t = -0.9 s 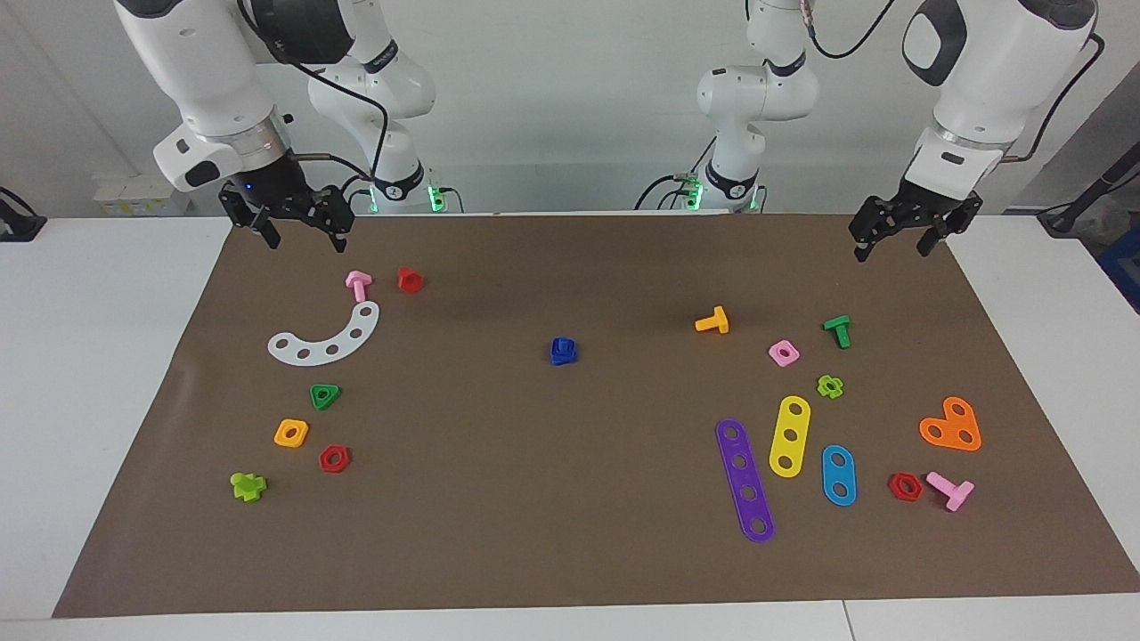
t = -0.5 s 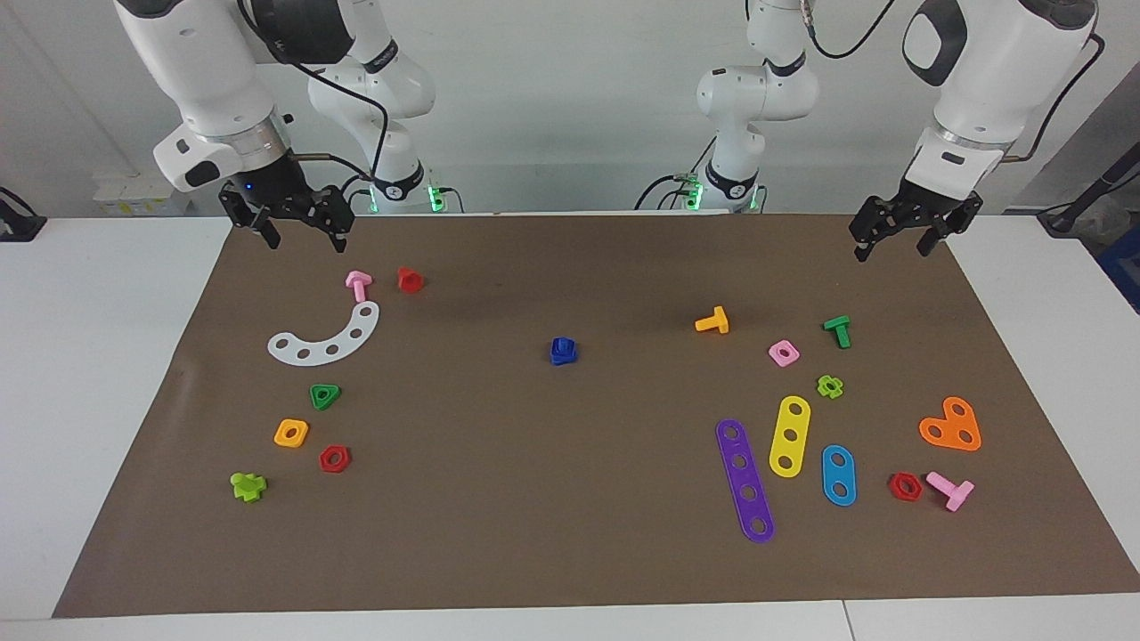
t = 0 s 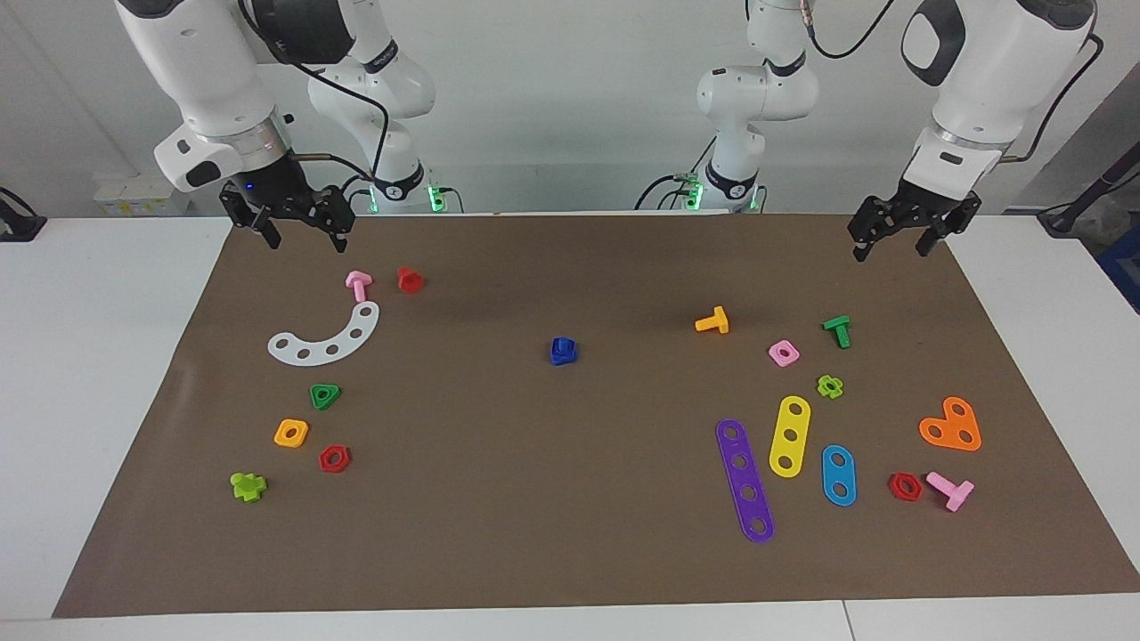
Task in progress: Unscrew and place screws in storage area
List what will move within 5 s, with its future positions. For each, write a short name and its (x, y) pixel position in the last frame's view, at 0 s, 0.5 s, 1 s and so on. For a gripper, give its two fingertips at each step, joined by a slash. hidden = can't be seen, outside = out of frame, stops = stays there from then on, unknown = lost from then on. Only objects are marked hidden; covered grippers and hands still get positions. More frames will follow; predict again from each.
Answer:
blue square nut: (563, 349) (563, 349) (563, 349) (563, 349) (563, 349) (563, 349) (563, 347) (578, 341) (679, 376) (764, 394) (741, 383)
robot's left gripper: (864, 255)/(923, 249) (856, 256)/(914, 251) (800, 253)/(858, 255) (644, 293)/(697, 295) (551, 323)/(600, 328) (544, 350)/(585, 355) (549, 350)/(573, 353) (555, 340)/(579, 342) (680, 380)/(706, 376) (753, 393)/(776, 391) (727, 380)/(757, 379)
robot's right gripper: (278, 243)/(339, 247) (278, 243)/(340, 247) (278, 243)/(340, 247) (278, 243)/(340, 247) (280, 244)/(341, 247) (280, 244)/(341, 247) (280, 244)/(341, 247) (279, 244)/(341, 247) (337, 265)/(397, 263) (448, 288)/(502, 287) (531, 336)/(574, 336)

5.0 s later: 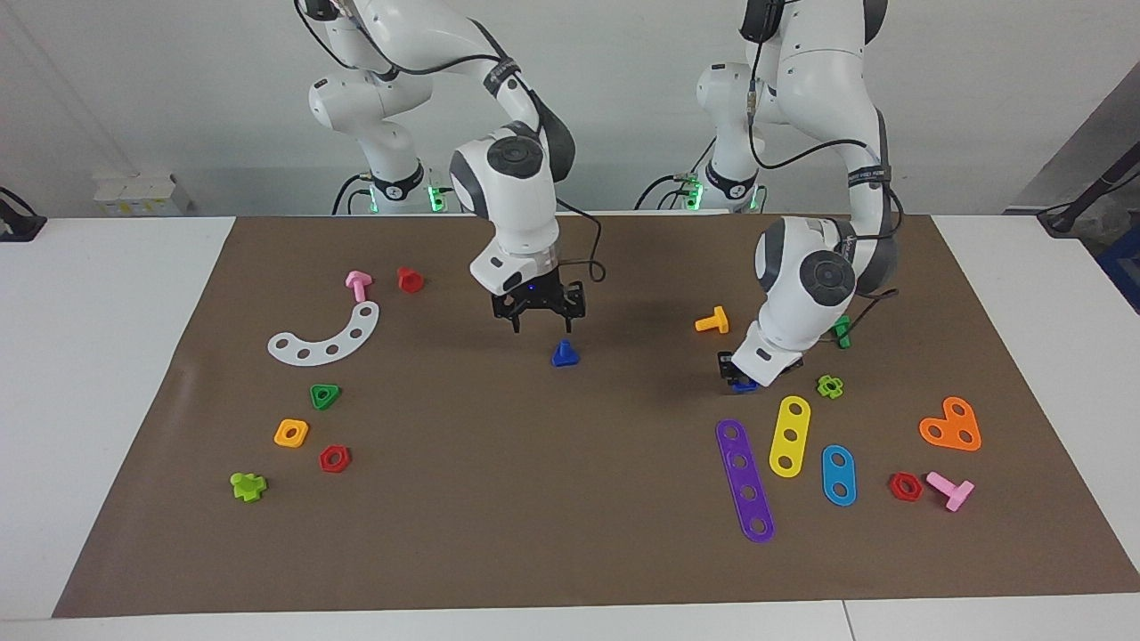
blue triangular-head screw: (565, 354) (565, 354) (565, 354) (561, 356) (487, 364) (371, 375) (360, 380) (367, 385) stops
robot's left gripper: (727, 380)/(757, 379) (754, 365)/(803, 361) (837, 313)/(884, 308) (876, 276)/(927, 272) (874, 252)/(931, 249) stops
robot's right gripper: (530, 335)/(574, 335) (550, 343)/(587, 343) (549, 349)/(578, 348) (554, 353)/(563, 352) (442, 361)/(453, 361) (365, 370)/(375, 370) (353, 374)/(363, 375) (347, 377)/(371, 378) (308, 351)/(363, 355) (273, 283)/(336, 288) (269, 247)/(334, 251)

